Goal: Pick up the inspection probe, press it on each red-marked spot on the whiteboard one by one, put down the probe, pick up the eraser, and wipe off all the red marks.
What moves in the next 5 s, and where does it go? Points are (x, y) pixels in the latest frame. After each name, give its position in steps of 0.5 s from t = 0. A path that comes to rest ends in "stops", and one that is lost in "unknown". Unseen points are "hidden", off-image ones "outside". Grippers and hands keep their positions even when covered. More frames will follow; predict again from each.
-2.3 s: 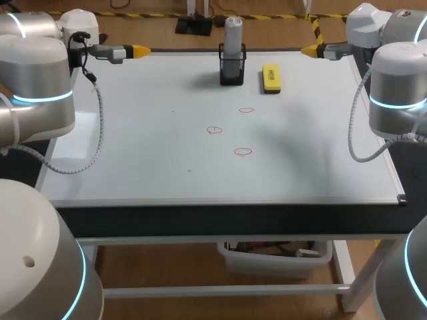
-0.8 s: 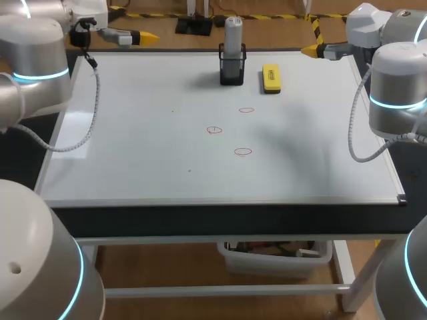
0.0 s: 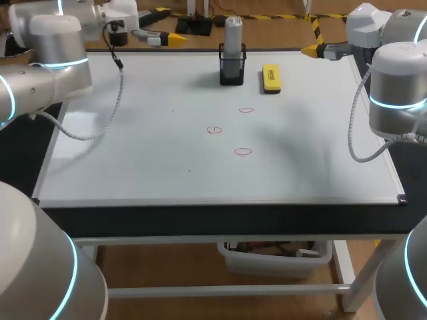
gray cylindrical inspection probe: (232, 48) (232, 48) (232, 48) (232, 48) (232, 48) (232, 48) (232, 48) (232, 48) (232, 46) (231, 40) (231, 28)
robot's left gripper: (178, 24) (199, 31) (219, 36) (230, 38) (237, 36) (239, 36) (242, 36) (240, 35) (240, 33) (239, 26) (240, 13)

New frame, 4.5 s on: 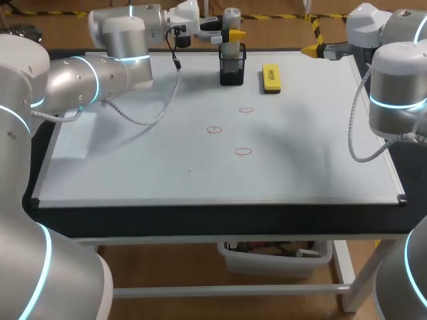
gray cylindrical inspection probe: (231, 40) (231, 28) (232, 17) (215, 10) (191, 13) (171, 21) (151, 30) (134, 38) (125, 42) stops
robot's left gripper: (239, 26) (240, 13) (240, 0) outside outside (171, 5) (156, 17) (139, 23) (131, 25) stops
robot's right gripper: (323, 36) (323, 36) (323, 36) (323, 36) (323, 36) (323, 36) (323, 36) (323, 36) (323, 36) (307, 32) (294, 24)

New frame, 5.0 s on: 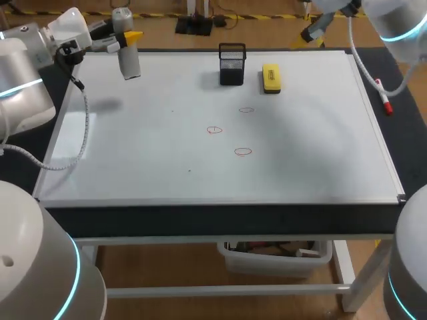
yellow whiteboard eraser: (272, 79) (272, 79) (272, 79) (272, 79) (272, 79) (272, 79) (272, 79) (272, 79) (272, 79) (274, 77) (284, 74)
robot's right gripper: (294, 24) (288, 26) (287, 28) (285, 27) (285, 34) (282, 48) (279, 60) (276, 72) (274, 76) (274, 76) (281, 69)

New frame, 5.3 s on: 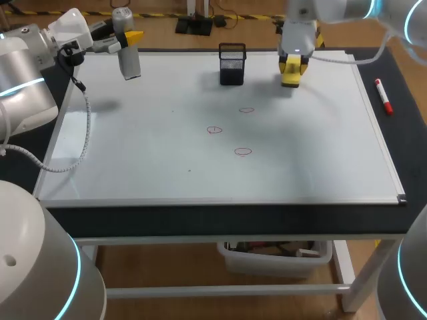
gray cylindrical inspection probe: (127, 44) (127, 44) (127, 44) (138, 50) (165, 64) (187, 80) (201, 89) (210, 94) (215, 98) (217, 102) (218, 104)
yellow whiteboard eraser: (292, 71) (302, 77) (312, 83) (318, 87) stops
robot's left gripper: (131, 26) (131, 26) (131, 26) (141, 28) (174, 46) (195, 66) (212, 75) (219, 81) (223, 85) (226, 89) (226, 92)
robot's right gripper: (293, 70) (313, 79) (319, 84) stops

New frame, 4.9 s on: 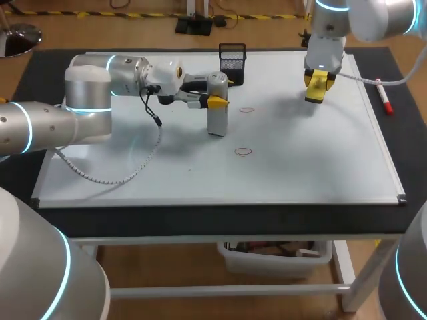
gray cylindrical inspection probe: (218, 104) (218, 104) (218, 100) (207, 87) (176, 76) (137, 69) (123, 67) stops
yellow whiteboard eraser: (318, 87) (318, 87) (318, 87) (318, 87) (318, 87) (318, 87) (318, 87) (292, 90) (252, 100) (235, 104) (219, 109)
robot's left gripper: (226, 91) (227, 92) (226, 92) (219, 73) (182, 59) (143, 53) (128, 51) stops
robot's right gripper: (319, 85) (319, 85) (319, 85) (319, 85) (319, 85) (319, 85) (319, 85) (292, 88) (251, 98) (223, 105) (219, 105)

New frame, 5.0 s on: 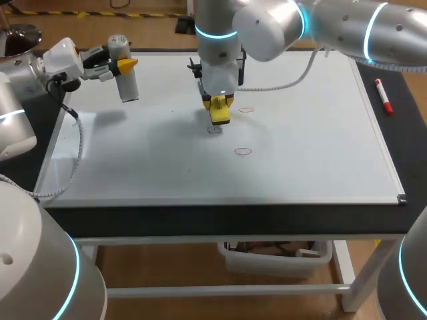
yellow whiteboard eraser: (219, 109) (213, 116) (207, 123) (210, 124) (221, 125) (229, 122) (247, 113) (268, 103) (270, 104) (292, 87) (322, 77)
robot's right gripper: (219, 105) (214, 110) (205, 121) (209, 122) (221, 123) (227, 122) (240, 110) (268, 101) (269, 101) (292, 87) (323, 75)

